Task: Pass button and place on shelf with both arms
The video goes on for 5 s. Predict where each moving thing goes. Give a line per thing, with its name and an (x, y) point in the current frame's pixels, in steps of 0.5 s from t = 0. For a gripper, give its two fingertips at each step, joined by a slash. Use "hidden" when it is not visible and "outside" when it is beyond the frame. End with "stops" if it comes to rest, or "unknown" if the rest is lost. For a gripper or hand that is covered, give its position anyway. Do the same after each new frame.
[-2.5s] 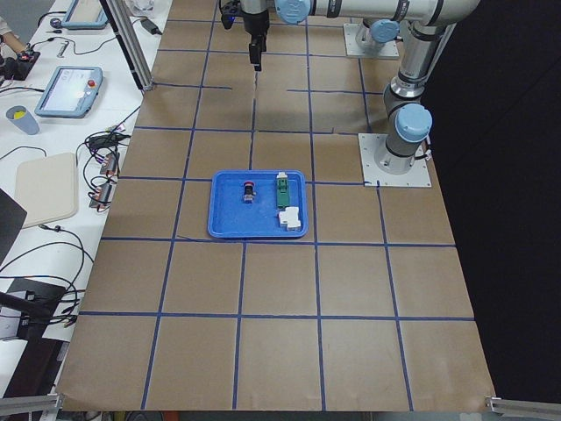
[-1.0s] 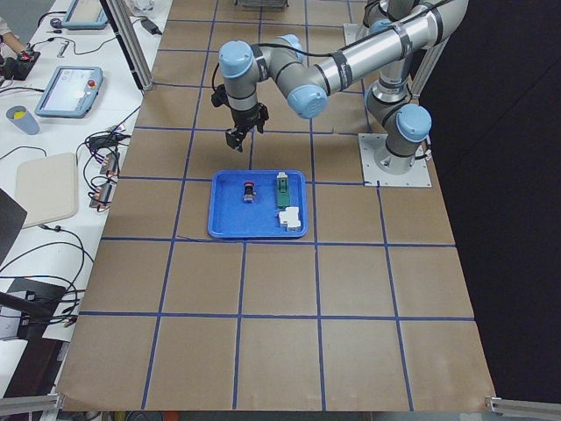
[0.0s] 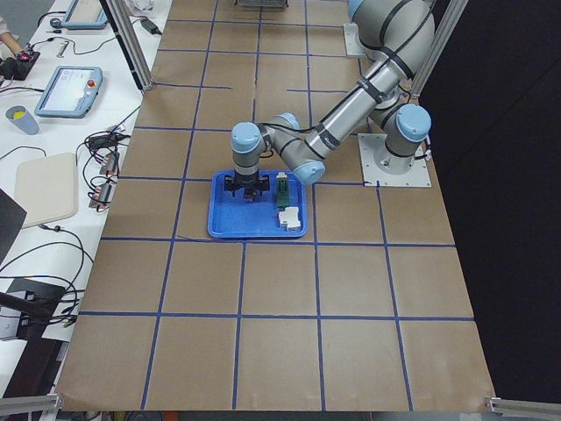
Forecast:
red-capped push button: (249, 191) (249, 191) (249, 189) (245, 167) (241, 144) (238, 119) (246, 74) (263, 26) hidden hidden hidden
robot's left gripper: (236, 195)/(261, 195) (239, 198)/(263, 198) (239, 201)/(261, 201) (243, 200)/(254, 200) (236, 174)/(247, 175) (235, 126)/(245, 127) (243, 77)/(253, 79) (257, 37)/(267, 38) (269, 20)/(279, 19) (269, 17)/(279, 16) (269, 14)/(279, 13)
robot's right gripper: outside outside outside (281, 1)/(262, 1) (282, 2)/(263, 2) (282, 2)/(263, 3) (282, 2)/(262, 1) outside outside outside outside

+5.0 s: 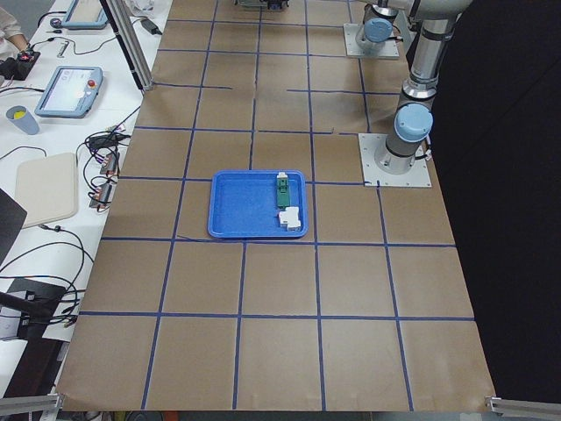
robot's left gripper: (269, 14)/(279, 13) (269, 13)/(279, 12) (270, 12)/(280, 11) (271, 11)/(281, 11) (274, 10)/(284, 10) (274, 10)/(284, 10) (274, 11)/(285, 11) (268, 9)/(291, 8) (271, 16)/(295, 14) (265, 43)/(288, 36) (262, 64)/(277, 51)
robot's right gripper: outside outside outside outside outside (284, 1)/(275, 1) (284, 1)/(275, 1) (283, 0)/(274, 0) (281, 1)/(272, 1) outside outside

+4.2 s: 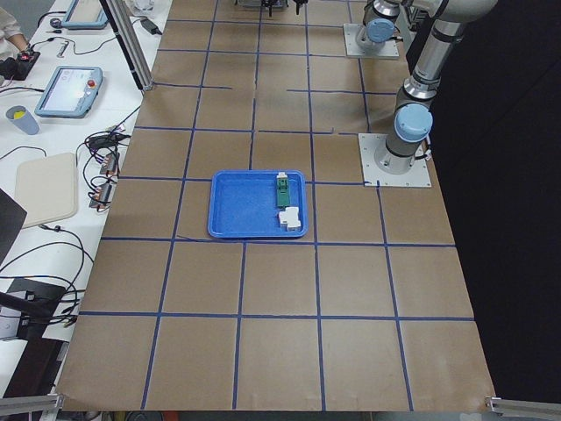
robot's left gripper: (270, 28)/(294, 24) (262, 56)/(283, 46) (264, 67)/(274, 52) (265, 67)/(273, 52) (262, 71)/(268, 55) stops

